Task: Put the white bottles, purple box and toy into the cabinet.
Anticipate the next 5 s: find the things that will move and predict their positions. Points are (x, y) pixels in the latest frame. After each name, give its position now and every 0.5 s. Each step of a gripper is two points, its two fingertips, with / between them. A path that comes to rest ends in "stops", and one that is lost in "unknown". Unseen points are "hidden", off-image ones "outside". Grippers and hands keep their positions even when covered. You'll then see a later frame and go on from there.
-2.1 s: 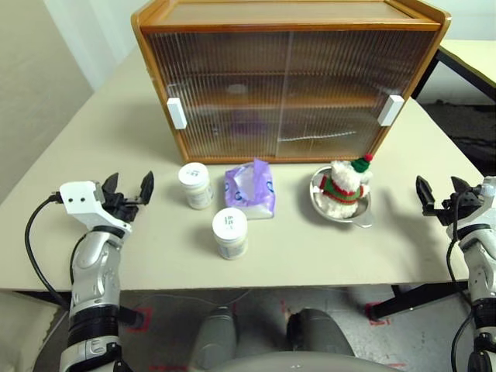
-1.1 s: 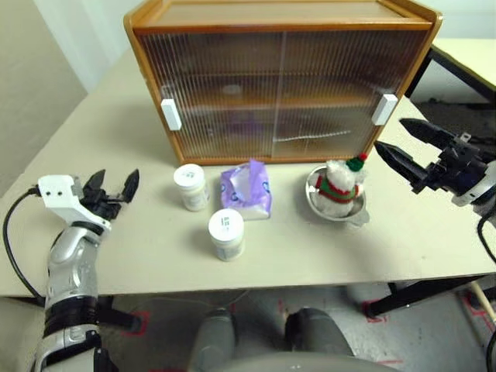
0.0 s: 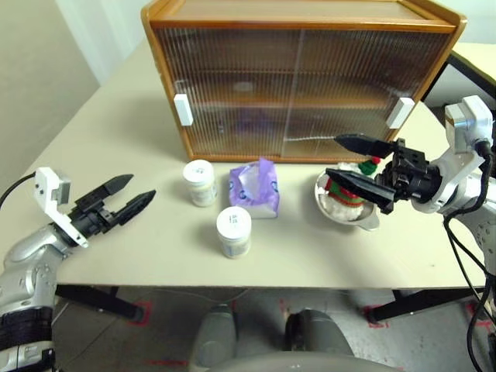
ribbed glass sliding door: (232, 95) (232, 94) (225, 95) (229, 95) (253, 95) (275, 94) (293, 93) (300, 92) (303, 92) (309, 93) (321, 94)
white bottle: (201, 184) (200, 183) (195, 184) (191, 185) (188, 187) (185, 188) (184, 188) (181, 190) (179, 190) (182, 189) (190, 186)
white bottle: (235, 232) (234, 231) (230, 232) (227, 233) (224, 233) (222, 234) (220, 235) (218, 235) (217, 236) (220, 235) (226, 232)
purple tissue pack: (254, 191) (254, 190) (249, 190) (245, 190) (242, 191) (239, 191) (238, 191) (235, 192) (234, 193) (237, 192) (244, 190)
left gripper: (133, 175)/(156, 191) (153, 151)/(168, 164) (159, 124)/(167, 130) (171, 108)/(174, 111) (196, 108)/(199, 111) (218, 110)/(221, 113) (237, 109)/(239, 112) (244, 108)/(247, 111) (232, 103)/(235, 106) (188, 112)/(199, 121) (162, 143)/(184, 162)
right gripper: (325, 170)/(334, 139) (327, 166)/(337, 137) (329, 166)/(341, 136) (330, 166)/(343, 137) (330, 165)/(343, 136) (332, 166)/(346, 137) (336, 165)/(351, 136) (335, 164)/(352, 136) (334, 165)/(350, 136) (328, 164)/(342, 136) (322, 163)/(333, 135)

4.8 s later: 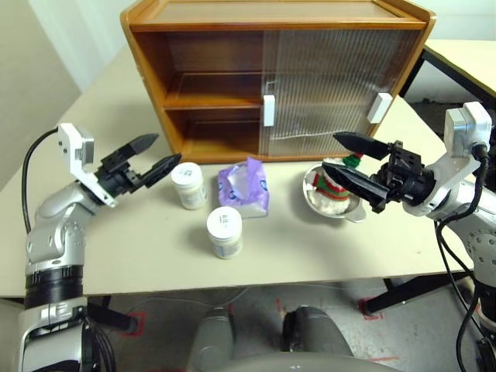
ribbed glass sliding door: (319, 94) (323, 94) (323, 94) (318, 92) (318, 92) (318, 92) (312, 92) (310, 91) (309, 91) (306, 91) (295, 90)
white bottle: (189, 186) (192, 185) (191, 185) (188, 185) (188, 185) (190, 179) (196, 159) (202, 141) (205, 138) (204, 131) (207, 129)
white bottle: (225, 232) (227, 232) (227, 232) (225, 232) (224, 232) (224, 233) (221, 234) (219, 234) (219, 235) (217, 235) (211, 238)
purple tissue pack: (243, 190) (245, 189) (246, 190) (243, 190) (243, 190) (242, 190) (239, 191) (238, 191) (237, 191) (235, 191) (228, 193)
left gripper: (159, 135)/(182, 154) (168, 155)/(188, 175) (178, 174)/(195, 195) (184, 177)/(200, 200) (183, 177)/(199, 197) (186, 173)/(200, 189) (191, 154)/(207, 168) (196, 138)/(214, 148) (197, 137)/(217, 144) (194, 130)/(217, 135) (196, 128)/(219, 133)
right gripper: (322, 164)/(332, 135) (323, 163)/(334, 134) (324, 162)/(335, 134) (324, 160)/(336, 132) (324, 160)/(336, 131) (324, 160)/(335, 130) (323, 160)/(335, 131) (321, 160)/(334, 132) (321, 160)/(335, 133) (325, 159)/(339, 131) (334, 160)/(351, 132)

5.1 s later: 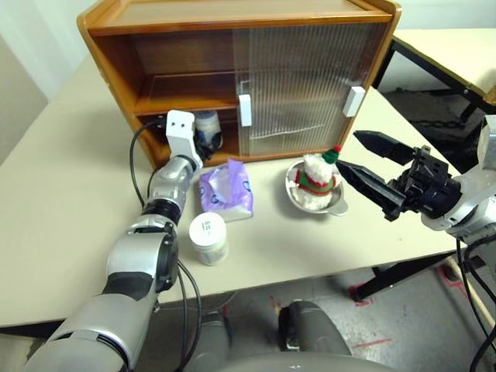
ribbed glass sliding door: (293, 90) (285, 89) (284, 89) (283, 90) (295, 91) (297, 91) (296, 91) (298, 91) (295, 91) (290, 90) (291, 90)
white bottle: (208, 129) (201, 130) (198, 132) (199, 133) (209, 130) (210, 130) (209, 130) (211, 130) (216, 130) (221, 129) (222, 128)
left gripper: (197, 128)/(220, 133) (191, 129)/(215, 134) (182, 129)/(213, 135) (178, 133)/(212, 138) (171, 136)/(201, 140) (182, 138)/(187, 140) (183, 136)/(187, 137) (182, 131)/(186, 132) (193, 130)/(197, 131) (202, 128)/(206, 129) (197, 128)/(201, 129)

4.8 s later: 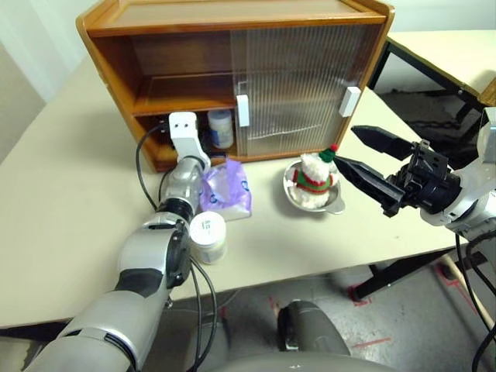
ribbed glass sliding door: (290, 90) (292, 90) (297, 91) (307, 92) stops
white bottle: (221, 129) (223, 128) (227, 127) (235, 126) stops
white bottle: (208, 238) (210, 237) (212, 236) (218, 234) (220, 233) (219, 234) (217, 234) (217, 234) (205, 217) (191, 174) (188, 146)
purple tissue pack: (225, 192) (226, 192) (229, 192) (235, 191) stops
left gripper: (201, 128)/(205, 129) (192, 128)/(196, 129) (183, 130)/(199, 138) (178, 157)/(192, 182) (185, 183)/(193, 217) (200, 196)/(205, 235) (214, 210)/(217, 253) (219, 216)/(222, 254) (203, 206)/(212, 235) (186, 168)/(203, 186) (181, 143)/(203, 151)
right gripper: (333, 157)/(351, 129) (329, 153)/(344, 127) (323, 155)/(336, 127) (318, 155)/(330, 126) (317, 153)/(329, 124) (319, 153)/(331, 124) (321, 152)/(334, 123) (321, 152)/(334, 123) (317, 153)/(330, 125) (313, 152)/(325, 124) (312, 153)/(325, 125)

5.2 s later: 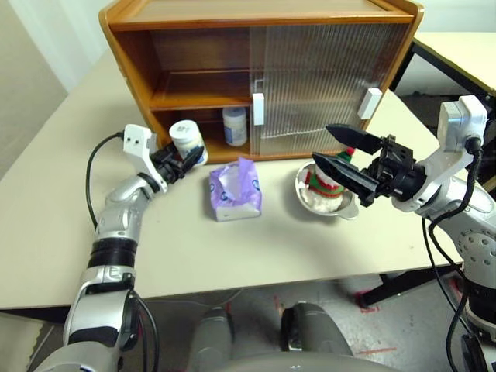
ribbed glass sliding door: (307, 91) (308, 91) (304, 90) (299, 90) (295, 90) (293, 89) (294, 89) (294, 91) (298, 91) (310, 91) (306, 91)
white bottle: (235, 126) (236, 126) (232, 126) (229, 126) (225, 126) (223, 127) (224, 127) (224, 127) (228, 126) (238, 126) (235, 126)
white bottle: (189, 143) (191, 143) (190, 138) (193, 133) (191, 129) (191, 130) (192, 130) (191, 130) (196, 129) (206, 128) (204, 129)
left gripper: (182, 139)/(204, 146) (184, 139)/(205, 145) (182, 134)/(204, 140) (184, 130)/(206, 135) (180, 125)/(203, 129) (178, 126)/(205, 129) (174, 127)/(208, 131) (175, 135)/(205, 140) (201, 151)/(224, 174) (214, 182)/(226, 214) (223, 191)/(234, 222)
right gripper: (312, 154)/(325, 126) (313, 157)/(327, 129) (316, 157)/(331, 128) (319, 157)/(336, 128) (321, 155)/(337, 128) (322, 153)/(339, 126) (320, 153)/(336, 125) (318, 152)/(332, 123) (312, 153)/(325, 125) stops

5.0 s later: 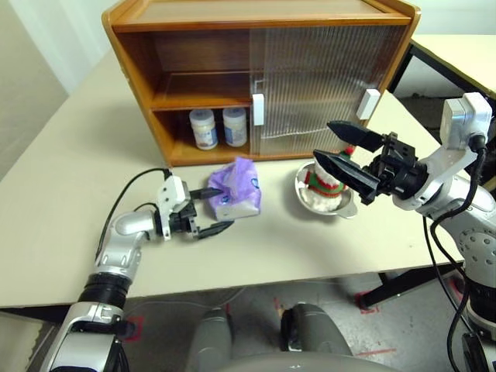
purple tissue pack: (235, 191) (233, 184) (229, 143) (216, 101) (200, 80) (200, 73) (202, 73) (202, 74) (202, 75) (203, 75) (204, 71)
left gripper: (223, 191)/(234, 222) (227, 198)/(232, 202) (225, 159)/(229, 161) (215, 114)/(220, 115) (205, 88)/(209, 89) (210, 77)/(214, 78) (204, 79)/(217, 79) (207, 86)/(215, 87) (209, 92)/(214, 94) (201, 91)/(206, 92) (205, 84)/(208, 85)
right gripper: (313, 151)/(326, 124) (313, 151)/(327, 123) (312, 150)/(325, 124) (303, 150)/(316, 122) (304, 152)/(317, 125) (305, 153)/(318, 127) (306, 154)/(319, 128) (306, 153)/(319, 127) (306, 152)/(319, 126) (309, 151)/(323, 126) (314, 153)/(329, 126)

